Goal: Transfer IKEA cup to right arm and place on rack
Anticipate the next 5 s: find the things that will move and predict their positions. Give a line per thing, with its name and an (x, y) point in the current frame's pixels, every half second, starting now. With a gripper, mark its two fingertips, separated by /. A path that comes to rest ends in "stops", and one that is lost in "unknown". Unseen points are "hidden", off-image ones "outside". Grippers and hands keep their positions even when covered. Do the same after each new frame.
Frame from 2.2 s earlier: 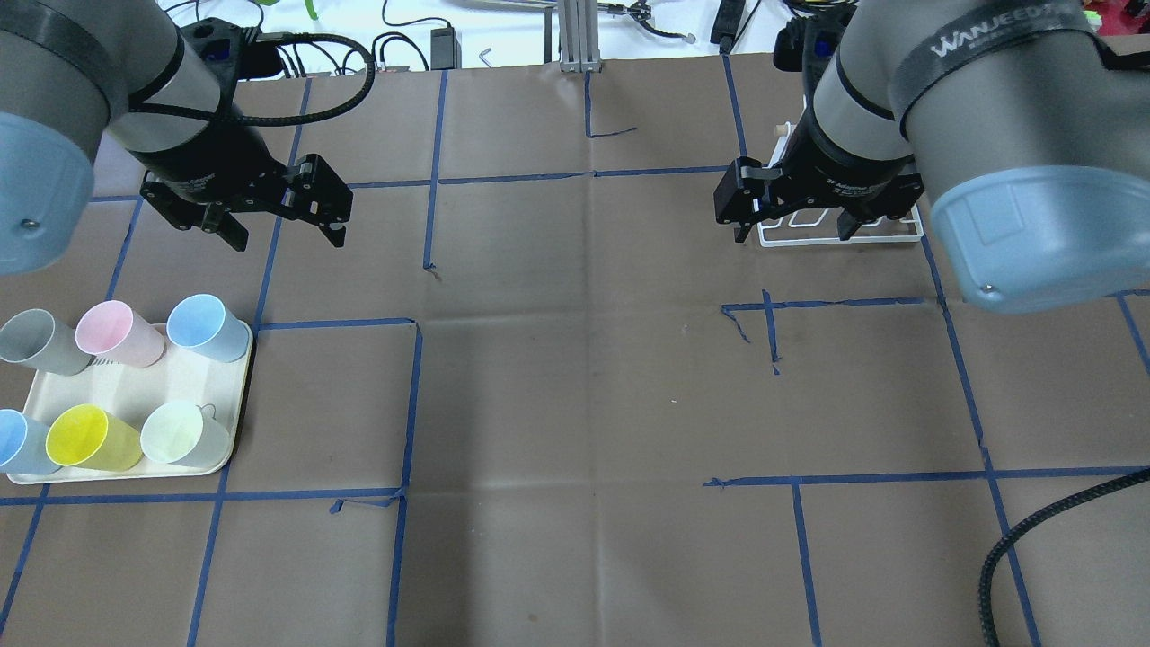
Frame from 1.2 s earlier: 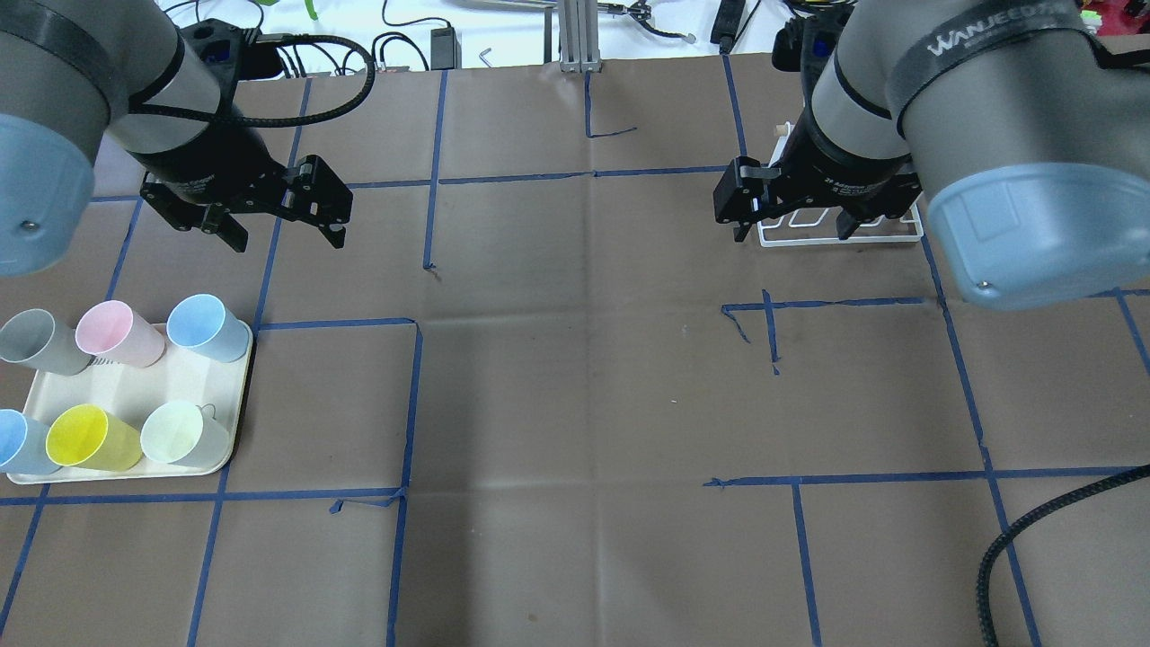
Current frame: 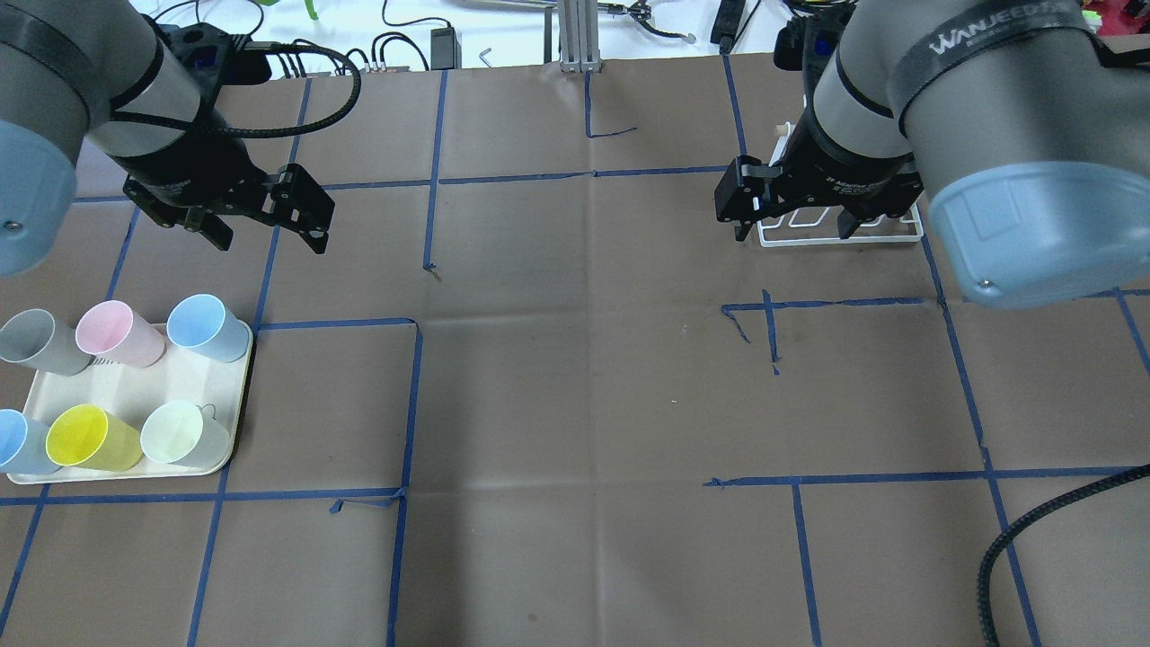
light blue cup: (208, 329) (208, 329) (208, 329) (208, 329) (208, 329) (208, 329) (208, 329) (207, 332) (190, 329) (169, 300) (174, 238)
robot's left gripper: (229, 243)/(317, 245) (107, 246)/(192, 246) (46, 266)/(128, 265) (93, 295)/(169, 293) (142, 312)/(210, 311) (170, 324)/(234, 323) (183, 326)/(245, 327) (191, 325)/(237, 325) (210, 320)/(211, 320) (181, 289)/(183, 289) (191, 221)/(194, 221)
robot's right gripper: (741, 233)/(835, 232) (741, 233)/(834, 232) (740, 234)/(834, 233) (741, 234)/(835, 234) (741, 233)/(835, 233) (740, 232)/(834, 231) (739, 233)/(833, 232) (739, 233)/(832, 233) (738, 233)/(831, 233) (729, 223)/(821, 224) (689, 181)/(774, 190)

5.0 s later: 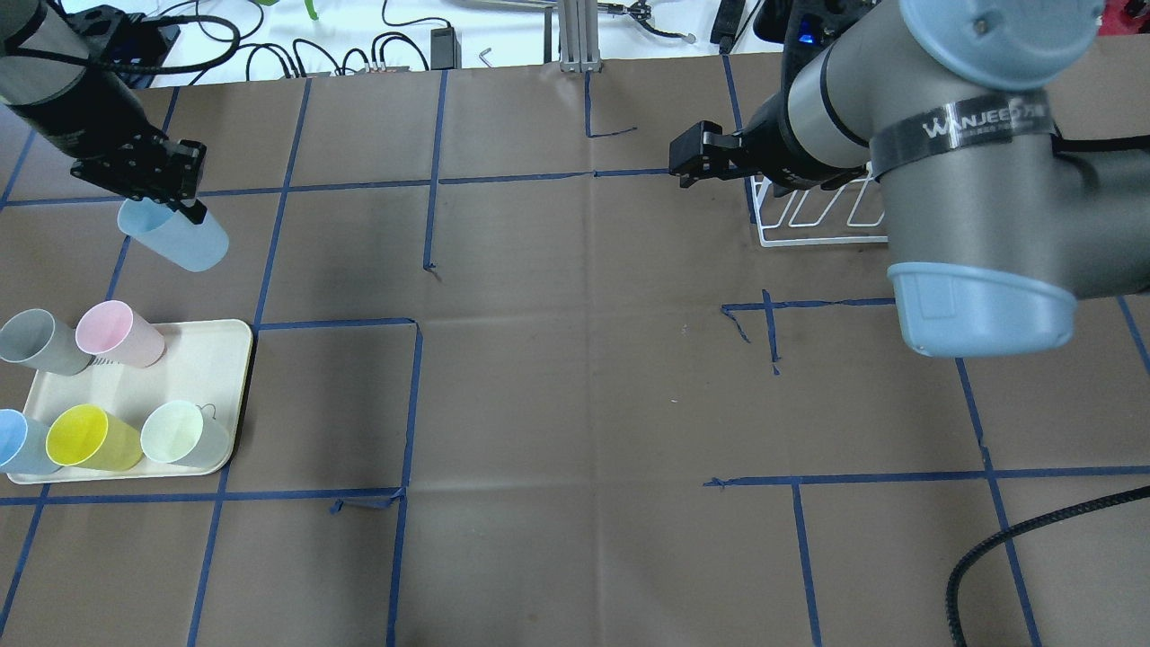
light blue cup: (174, 234) (287, 200) (390, 143) (457, 108) (499, 122) (521, 158) (538, 173) stops
robot's left gripper: (197, 218)/(199, 218) (312, 185)/(314, 185) (408, 128)/(410, 128) (472, 93)/(473, 94) (507, 131)/(508, 132) (529, 178)/(530, 179) (544, 189)/(545, 190) stops
robot's right gripper: (686, 178)/(770, 188) (644, 116)/(716, 157) (647, 73)/(689, 150) (668, 92)/(675, 181) (672, 103)/(668, 194) (655, 112)/(654, 199) (627, 123)/(626, 210) (613, 139)/(613, 226) (593, 132)/(593, 221) (573, 123)/(575, 211) (554, 119)/(558, 203)

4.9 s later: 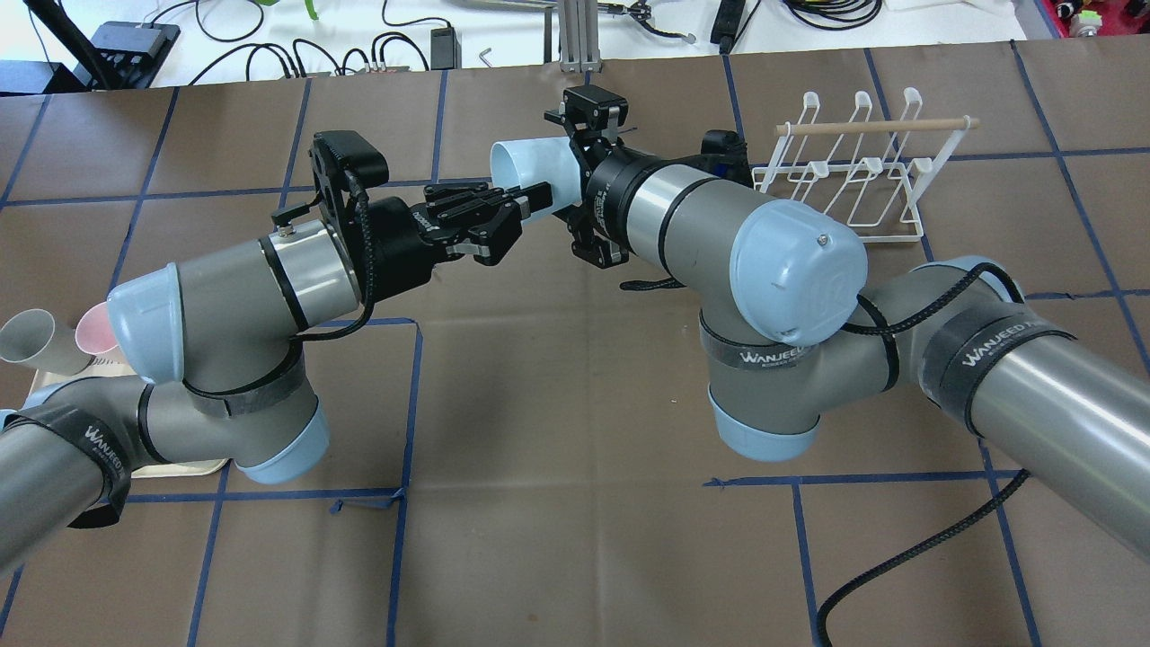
light blue cup: (544, 174) (541, 171) (538, 169) (553, 156) (578, 136) (661, 100) (754, 60) (830, 30) (836, 35) (827, 46) (817, 74)
robot's left gripper: (549, 190)/(550, 191) (549, 190)/(550, 191) (547, 188)/(550, 189) (514, 176)/(557, 199) (428, 144)/(469, 158) (350, 106)/(390, 95) (334, 128)/(392, 100) (294, 194)/(366, 169) (255, 211)/(340, 202) (223, 225)/(313, 219) (122, 286)/(213, 285)
robot's right gripper: (556, 117)/(559, 204) (550, 125)/(553, 199) (547, 130)/(550, 194) (547, 129)/(551, 192) (579, 99)/(584, 162) (658, 42)/(681, 95) (747, 4)/(785, 39) outside outside (807, 23)/(855, 27) (799, 43)/(846, 47)

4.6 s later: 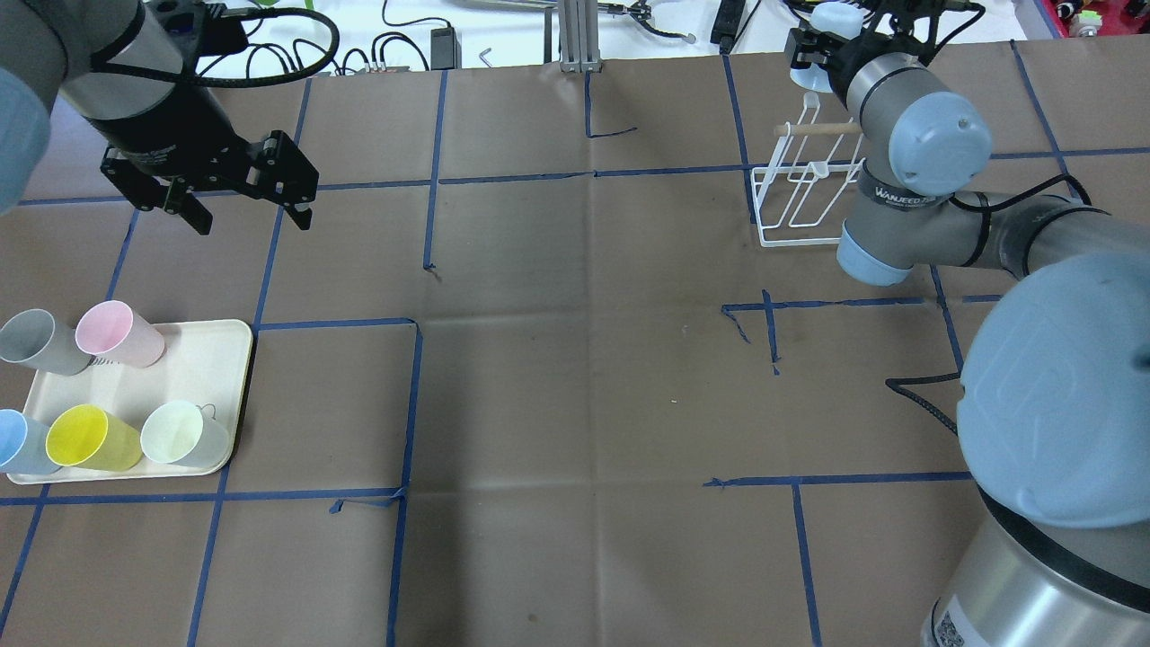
light blue cup: (825, 49) (815, 79) (805, 109) (802, 120) (803, 120) (803, 120) (803, 120) hidden hidden (803, 120) (803, 120)
pale whitish-green cup: (185, 437) (185, 437) (185, 437) (185, 437) (185, 437) (185, 437) (184, 436) (162, 419) (146, 335) (197, 223) (308, 115)
robot's left gripper: (210, 229)/(301, 224) (105, 307)/(195, 306) (52, 388)/(136, 385) (99, 406)/(177, 403) (156, 432)/(227, 428) (171, 435)/(237, 433) (182, 433)/(222, 434) (184, 414)/(186, 414) (153, 337)/(155, 337) (206, 211)/(208, 211) (336, 95)/(338, 95)
robot's right gripper: (805, 27)/(853, 31) (798, 47)/(845, 51) (795, 64)/(841, 68) (790, 59)/(854, 64) (790, 10)/(859, 16) outside outside outside/(706, 43) outside/(680, 81) (657, 37)/(664, 128) (654, 54)/(655, 146)

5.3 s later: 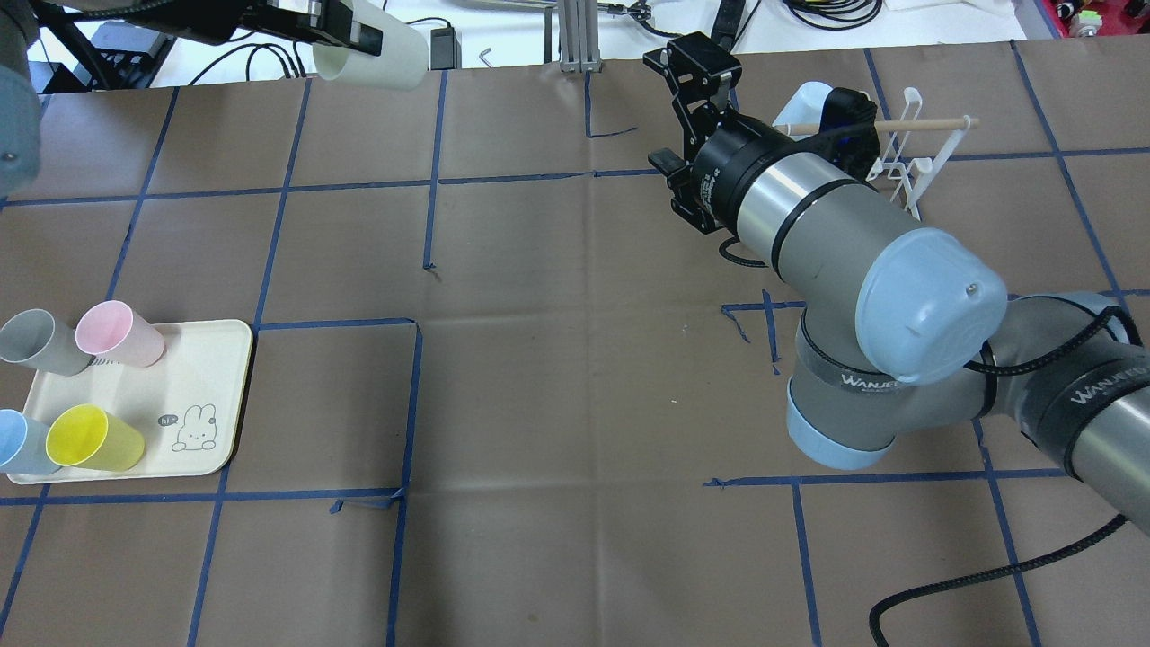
pale whitish-green cup: (372, 50) (436, 42) (465, 98) (486, 118) (513, 126) stops
robot's left gripper: (380, 43)/(381, 44) (440, 49)/(441, 50) (470, 120)/(472, 121) (491, 139)/(492, 140) (517, 147)/(518, 148) (520, 148)/(521, 149) stops
robot's right gripper: (654, 59)/(656, 149) (653, 64)/(656, 154) (653, 73)/(655, 162) (647, 89)/(651, 177) (614, 113)/(618, 201) (578, 117)/(583, 208) (544, 104)/(552, 194) (531, 85)/(540, 173) (524, 81)/(534, 169) (523, 86)/(533, 166) (522, 91)/(530, 156)

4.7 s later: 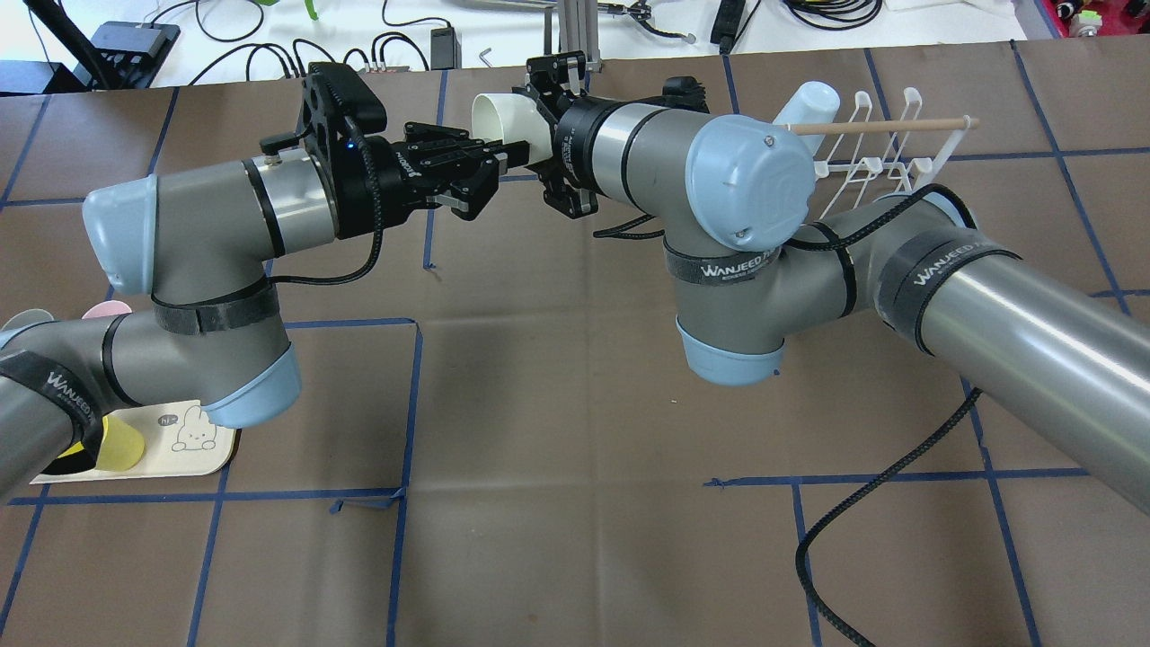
pale whitish-green cup: (521, 128) (521, 126) (521, 126) (578, 81) (646, 38) (743, 31) (841, 24) (925, 21) (938, 35) (927, 52) (912, 85)
robot's left gripper: (526, 149)/(528, 150) (520, 139)/(530, 148) (479, 120)/(525, 158) (385, 91)/(436, 119) (315, 72)/(377, 75) (283, 133)/(360, 124) (251, 222)/(338, 211) (246, 235)/(337, 224) stops
robot's right gripper: (523, 90)/(531, 159) (522, 90)/(530, 155) (522, 88)/(530, 153) (540, 72)/(548, 136) outside/(662, 49) outside/(803, 5) outside outside (910, 33)/(965, 25) (901, 51)/(955, 43) (893, 69)/(945, 63)

